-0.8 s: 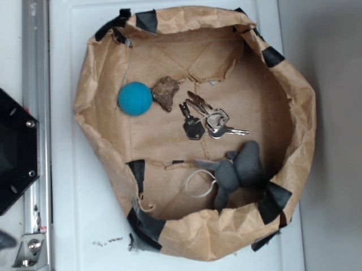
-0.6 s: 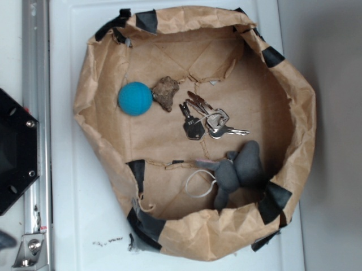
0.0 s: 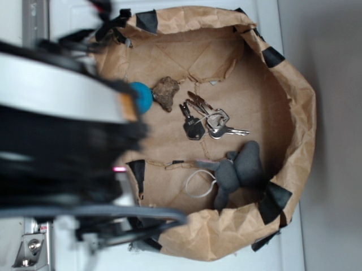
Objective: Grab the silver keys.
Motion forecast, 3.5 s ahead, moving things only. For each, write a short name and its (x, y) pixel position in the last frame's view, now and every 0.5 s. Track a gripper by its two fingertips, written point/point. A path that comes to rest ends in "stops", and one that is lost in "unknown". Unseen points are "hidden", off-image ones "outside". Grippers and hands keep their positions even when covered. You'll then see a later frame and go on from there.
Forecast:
gray plush toy: (236, 172) (237, 172) (239, 171) (242, 169) (244, 168) (243, 168) (241, 167) (240, 167)
robot's right gripper: (123, 125)/(136, 201) (196, 115)/(199, 175) (198, 111)/(198, 162) (196, 113)/(196, 161) (207, 116)/(210, 153) (199, 126)/(200, 142) (185, 121)/(186, 135) (199, 103)/(200, 120)

